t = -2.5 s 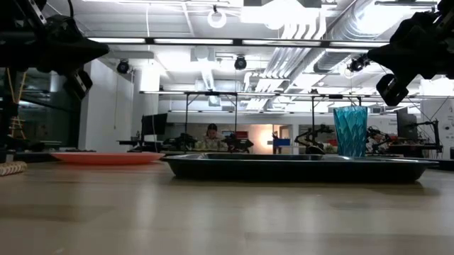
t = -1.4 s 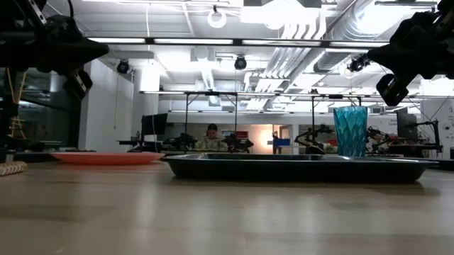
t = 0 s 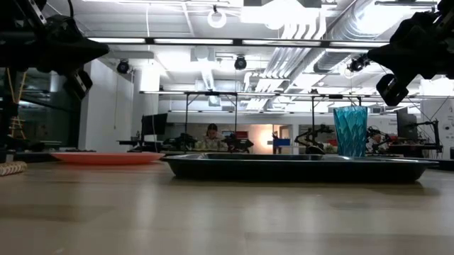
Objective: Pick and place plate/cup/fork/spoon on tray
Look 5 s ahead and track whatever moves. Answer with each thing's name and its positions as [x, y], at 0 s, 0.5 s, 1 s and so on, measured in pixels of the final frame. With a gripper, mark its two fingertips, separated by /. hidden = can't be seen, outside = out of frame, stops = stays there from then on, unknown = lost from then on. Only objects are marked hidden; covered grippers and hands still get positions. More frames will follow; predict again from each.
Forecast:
red plate: [108, 158] [108, 158] [108, 158] [108, 158] [108, 158] [108, 158] [108, 158] [108, 158] [108, 158] [107, 156] [137, 125]
robot's left gripper: [108, 51]/[108, 51] [108, 51]/[108, 51] [108, 51]/[108, 51] [108, 51]/[108, 51] [119, 47]/[119, 47] [143, 51]/[146, 47] [144, 123]/[153, 123] [140, 147]/[149, 150] [130, 158]/[139, 164] [126, 158]/[127, 160] [156, 110]/[156, 110]

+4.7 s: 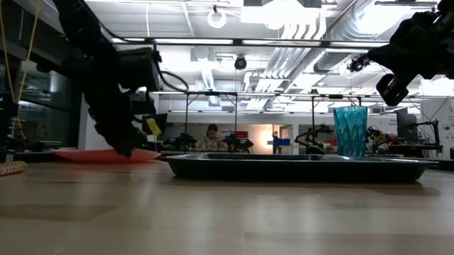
red plate: [106, 155] [158, 106] [241, 84] [257, 118] [270, 145] [271, 146] [272, 147] [272, 149] [272, 159] stops
robot's left gripper: [129, 153]/[130, 154] [177, 82]/[177, 82] [244, 75]/[244, 75] [263, 128]/[263, 128] [266, 137]/[266, 137] [267, 138]/[267, 138] [265, 137]/[266, 140] [266, 133]/[268, 141] [272, 129]/[275, 137] [284, 71]/[289, 69] [226, 29]/[226, 20]

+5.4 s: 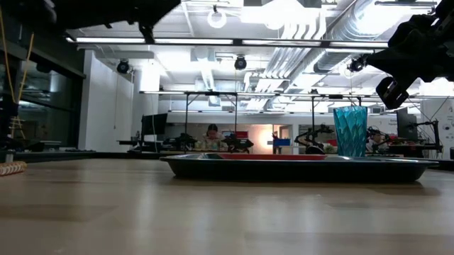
translucent blue cup: [350, 134] [350, 134] [350, 134] [350, 134] [350, 134] [351, 134] [355, 133] [326, 84] [269, 71] [235, 77] [235, 100]
robot's right gripper: [368, 63]/[368, 63] [356, 62]/[356, 62] [354, 18]/[354, 18] [329, 43]/[335, 46] [334, 96]/[348, 94] [337, 120]/[349, 117] [342, 125]/[346, 123] [317, 73]/[317, 73] [251, 40]/[251, 40] [232, 63]/[232, 63] [238, 77]/[238, 77]

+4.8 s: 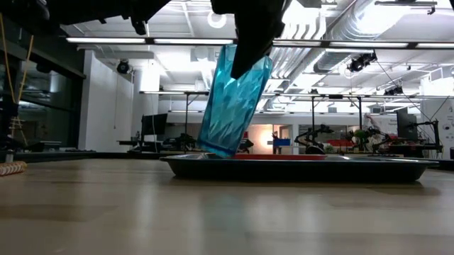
translucent blue cup: [234, 99] [236, 102] [232, 105] [228, 108] [225, 109] [223, 105] [233, 105] [234, 108] [230, 109] [225, 109] [223, 109]
robot's right gripper: [236, 78]/[236, 78] [236, 78]/[236, 78] [232, 81]/[232, 81] [222, 75]/[223, 78] [219, 68]/[221, 77] [221, 73]/[221, 74] [232, 75]/[232, 75] [234, 79]/[234, 79] [228, 76]/[228, 79] [228, 48]/[227, 60] [269, 17]/[263, 28]

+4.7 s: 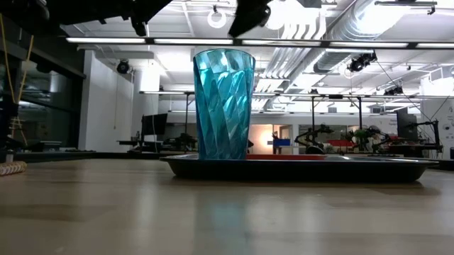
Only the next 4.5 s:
robot's left gripper: outside outside [176, 3]/outside [176, 4]/outside [176, 4]/outside [176, 4]/outside [176, 4]/outside [177, 6]/outside stops
robot's right gripper: [239, 20]/[234, 37] [272, 36]/[269, 41] [294, 92]/[296, 92] [298, 136]/[298, 136] [282, 146]/[282, 146] [274, 153]/[274, 153] [272, 154]/[272, 154] [274, 147]/[274, 147] [319, 106]/[319, 106] outside

